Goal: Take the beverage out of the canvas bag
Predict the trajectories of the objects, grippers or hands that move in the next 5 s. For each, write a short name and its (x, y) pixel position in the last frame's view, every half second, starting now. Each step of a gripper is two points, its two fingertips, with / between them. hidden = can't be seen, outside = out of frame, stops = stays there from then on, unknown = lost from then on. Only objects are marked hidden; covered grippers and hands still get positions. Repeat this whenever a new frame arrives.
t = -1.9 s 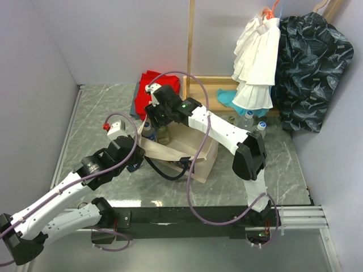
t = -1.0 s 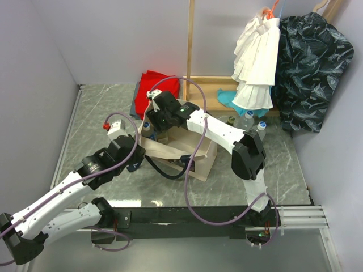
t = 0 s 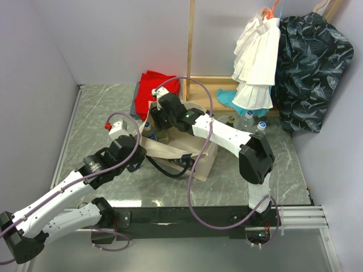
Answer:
clear glass bottle: (162, 134) (162, 134) (162, 134) (162, 134) (162, 134) (162, 134) (164, 135) (169, 136) (173, 135) (176, 130) (180, 131)
robot's right gripper: (156, 125)/(165, 120) (157, 123)/(164, 119) (156, 124)/(164, 119) (156, 124)/(164, 120) (158, 124)/(163, 121) (158, 123)/(163, 121) (159, 124)/(164, 122) (166, 126)/(171, 123) (169, 123)/(175, 121) (172, 118)/(178, 115) (176, 119)/(181, 116)

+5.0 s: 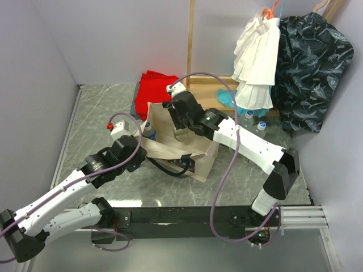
clear glass bottle: (180, 131) (184, 129) (188, 126) (192, 123) (200, 118) (209, 114) (221, 112) (237, 120) (242, 131) (239, 142) (239, 146)
robot's right gripper: (176, 119)/(181, 116) (180, 118)/(186, 115) (183, 116)/(189, 112) (189, 111)/(195, 108) (197, 107)/(204, 104) (207, 101)/(214, 99) (221, 98)/(229, 96) (244, 105)/(253, 104) (245, 120)/(253, 120) (242, 126)/(249, 126) (242, 133)/(249, 134)

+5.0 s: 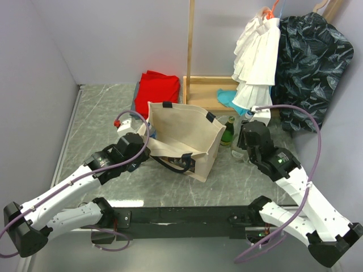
clear glass bottle: (239, 146) (238, 151) stops
robot's right gripper: (242, 134)/(249, 134) (242, 138)/(248, 139) (240, 140)/(247, 142) (241, 142)/(248, 143) (242, 142)/(248, 144) (241, 141)/(247, 143) (240, 142)/(246, 143) (239, 142)/(246, 144) (240, 137)/(248, 139) (244, 131)/(252, 134) (232, 124)/(240, 124)

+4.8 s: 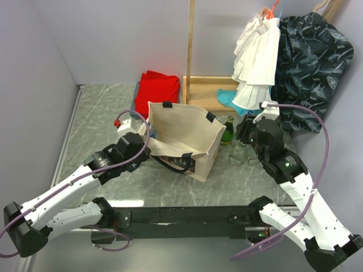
robot's left gripper: (148, 151)/(150, 150) (145, 150)/(147, 150) (144, 149)/(145, 149) (143, 149)/(145, 149) (142, 149)/(144, 149) stops
robot's right gripper: (238, 126)/(247, 127) (207, 126)/(216, 124) (188, 121)/(198, 118) (176, 118)/(185, 114) (172, 115)/(182, 110) (169, 111)/(179, 106) (158, 116)/(168, 110) (151, 124)/(160, 117) (159, 111)/(171, 104) (149, 128)/(159, 120) (144, 134)/(154, 126)

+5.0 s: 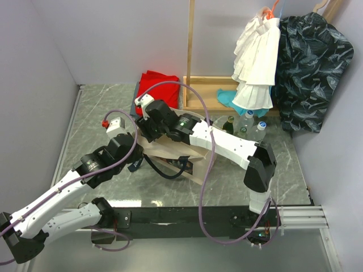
robot's right gripper: (144, 134)/(154, 126) (141, 130)/(151, 121) (161, 127)/(175, 116) (164, 125)/(178, 115) (164, 126)/(178, 116) (163, 126)/(178, 116) (158, 129)/(172, 118) (152, 132)/(164, 122) (145, 128)/(157, 117) (142, 128)/(152, 118) (142, 132)/(151, 123)

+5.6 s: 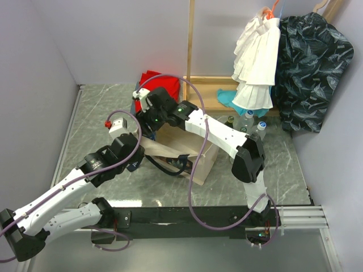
blue-labelled plastic bottle: (149, 134) (149, 134) (149, 134) (150, 134) (157, 135) (163, 133) (167, 129) (175, 126) (180, 123) (189, 121) (195, 120)
robot's right gripper: (141, 132)/(150, 123) (140, 131)/(148, 123) (142, 129)/(147, 125) (144, 128)/(148, 124) (151, 129)/(156, 125) (157, 125)/(163, 121) (162, 119)/(168, 115) (170, 116)/(176, 111) (175, 113)/(181, 108) (188, 111)/(195, 106) (193, 109)/(200, 104)

